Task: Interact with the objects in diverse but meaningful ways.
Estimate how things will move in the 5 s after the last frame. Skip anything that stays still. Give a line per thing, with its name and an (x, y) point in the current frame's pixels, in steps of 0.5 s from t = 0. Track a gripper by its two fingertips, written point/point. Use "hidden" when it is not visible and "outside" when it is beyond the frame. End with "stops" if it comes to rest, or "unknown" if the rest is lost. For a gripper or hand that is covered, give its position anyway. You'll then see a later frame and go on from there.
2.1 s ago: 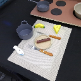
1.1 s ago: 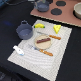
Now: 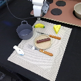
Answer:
yellow toy banana: (39, 26) (39, 26) (39, 26) (39, 26) (41, 22) (42, 18) (42, 15) (39, 14) (33, 19) (27, 26) (26, 36)
gripper: (40, 18)/(42, 12) (39, 22)/(41, 16) (39, 25)/(42, 19) (40, 28)/(42, 22) (41, 26)/(42, 24) (43, 22)/(43, 20) (44, 14)/(44, 12) (41, 13)/(41, 12) (35, 18)/(36, 16) (28, 24)/(29, 23) (26, 34)/(27, 32)

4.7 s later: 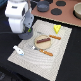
yellow toy banana: (24, 29) (27, 40) hidden hidden hidden (31, 57) stops
gripper: (25, 28)/(26, 26) (27, 39)/(28, 36) (31, 48)/(32, 46) (32, 55)/(33, 52) (30, 58)/(32, 52) (34, 60)/(38, 48) (38, 54)/(41, 42) (42, 48)/(44, 37) (45, 44)/(46, 34) (43, 44)/(43, 34) (43, 44)/(43, 34)

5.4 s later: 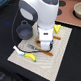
brown toy sausage: (44, 40) (44, 41) (43, 42) (45, 40) (48, 36) (48, 32) (42, 28) (37, 24) (32, 24) (29, 26) (27, 28)
gripper: (44, 45)/(44, 36) (44, 45)/(44, 36) (44, 45)/(44, 39) (44, 42)/(44, 41) (48, 40)/(48, 38) (50, 31)/(50, 29) (44, 23)/(44, 22) (39, 24)/(38, 22) (34, 24)/(34, 23) (30, 26)/(30, 24) (26, 28)/(26, 26)

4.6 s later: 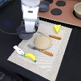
brown toy sausage: (28, 26) (27, 28) (27, 31) (26, 33) (26, 33) (26, 33) (26, 33) (26, 33) (26, 33) (26, 34) (26, 35)
white and blue toy fish: (19, 50) (19, 50) (19, 50) (19, 50) (19, 50) (19, 50) (19, 50) (19, 50) (19, 50) (18, 51) (18, 52)
gripper: (29, 26)/(29, 25) (25, 27)/(25, 26) (26, 26)/(26, 20) (25, 25)/(27, 17) (18, 32)/(23, 23) (12, 39)/(21, 30) (12, 44)/(23, 37) (11, 48)/(21, 41) (11, 51)/(21, 44) (11, 52)/(20, 46) (14, 50)/(17, 48)

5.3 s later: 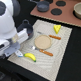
brown toy sausage: (26, 35) (26, 32) stops
white and blue toy fish: (17, 52) (20, 51) (26, 38) (37, 22) (46, 12) (50, 10) (48, 17) (47, 24) (46, 28) stops
gripper: (14, 50)/(17, 48) (16, 49)/(18, 47) (20, 36)/(23, 34) (32, 18)/(34, 16) (42, 9)/(44, 7) (48, 7)/(48, 5) (46, 15)/(47, 13) (45, 21)/(46, 19) (44, 25)/(46, 19) (47, 19)/(50, 12) (43, 19)/(47, 12)

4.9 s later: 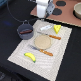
gripper: (44, 19)/(48, 12) (39, 17)/(43, 10) (39, 5)/outside (40, 1)/outside (39, 1)/outside (39, 1)/outside (38, 3)/outside (38, 6)/(42, 1) (38, 8)/(43, 3) (39, 10)/(42, 5) (38, 11)/(42, 6)

